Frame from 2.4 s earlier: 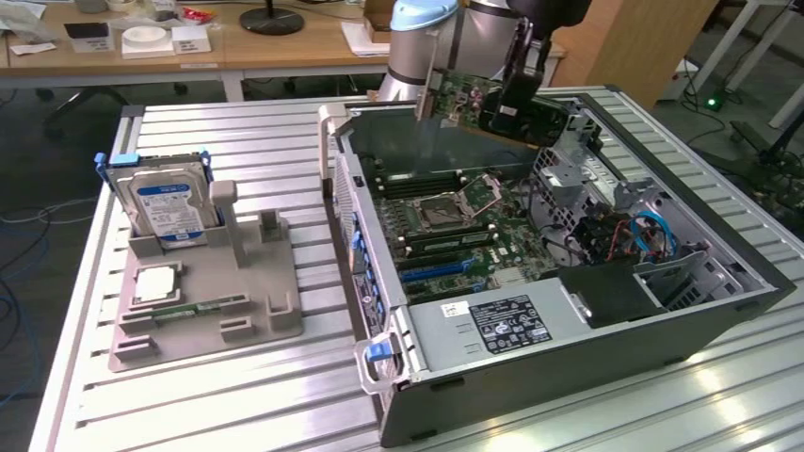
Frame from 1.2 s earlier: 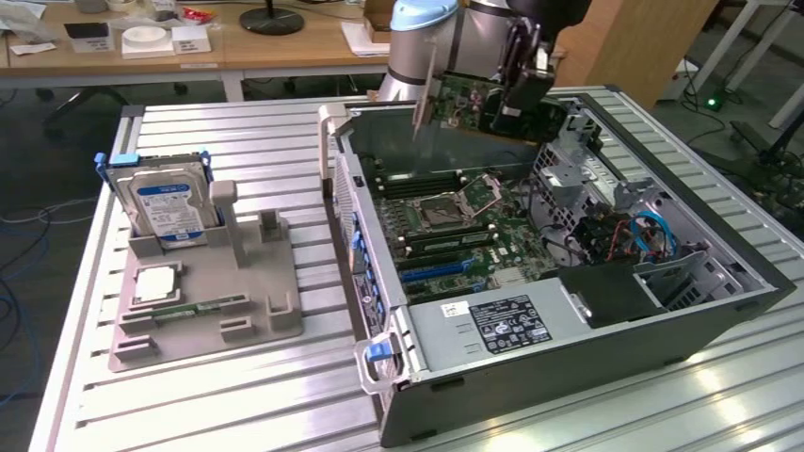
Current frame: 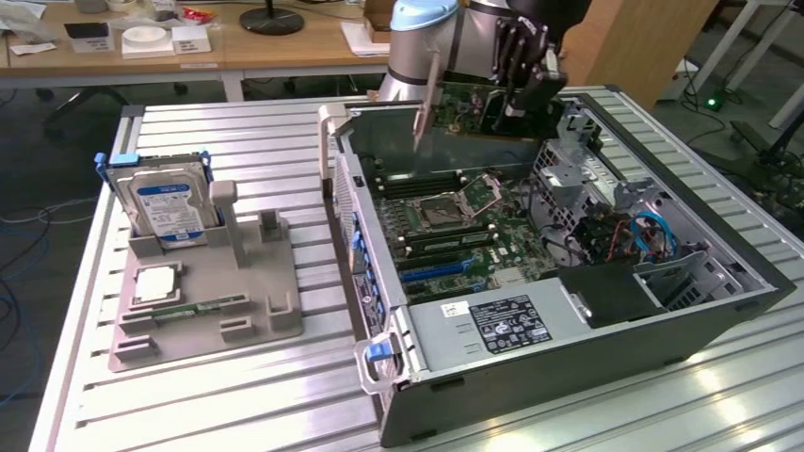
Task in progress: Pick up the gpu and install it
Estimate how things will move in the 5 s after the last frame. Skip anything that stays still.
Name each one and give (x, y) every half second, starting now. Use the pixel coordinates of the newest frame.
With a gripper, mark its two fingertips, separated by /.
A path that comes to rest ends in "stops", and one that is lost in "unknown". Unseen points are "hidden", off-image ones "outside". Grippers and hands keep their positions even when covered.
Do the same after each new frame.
graphics card: (490, 110) (490, 112) (490, 114) (490, 116) (492, 119) (492, 123) (492, 129) (490, 137) (487, 143) (486, 147) (485, 150)
gripper: (497, 120)/(502, 129) (496, 120)/(502, 129) (496, 120)/(503, 130) (497, 121)/(504, 131) (500, 123)/(508, 132) (500, 128)/(507, 138) (499, 135)/(506, 145) (499, 143)/(505, 153) (497, 149)/(503, 159) stops

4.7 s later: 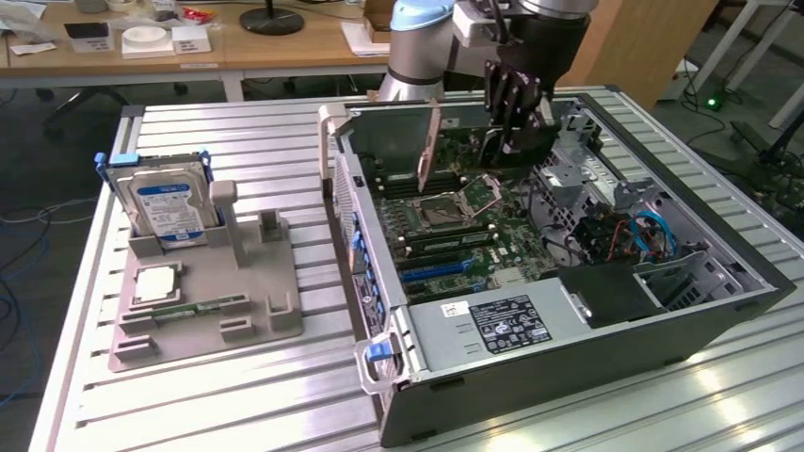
graphics card: (485, 148) (485, 151) (483, 157) (480, 166) (475, 173) (471, 180) (467, 187) (464, 193) (462, 199) (459, 205) (457, 211)
gripper: (494, 153)/(500, 163) (494, 155)/(499, 165) (489, 161)/(495, 171) (490, 170)/(496, 181) (485, 178)/(491, 189) (479, 185)/(484, 195) (475, 191)/(480, 202) (469, 197)/(475, 208) (467, 202)/(472, 213) (466, 207)/(471, 218) (467, 215)/(472, 226)

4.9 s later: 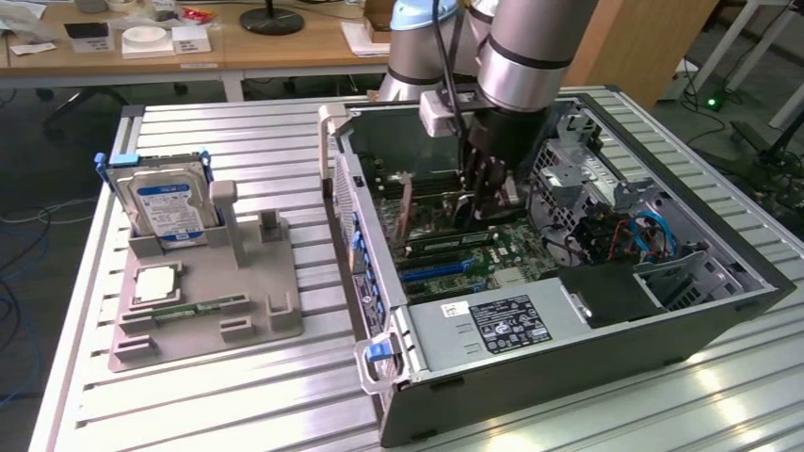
graphics card: (459, 210) (453, 217) (450, 223) (446, 229) (444, 235) (443, 238) (440, 242) (438, 245) stops
gripper: (468, 213)/(473, 224) (461, 219)/(466, 230) (460, 225)/(465, 236) (456, 231)/(461, 242) (456, 239)/(461, 250) (452, 241)/(457, 252) (451, 245)/(456, 256) (448, 247)/(452, 258) stops

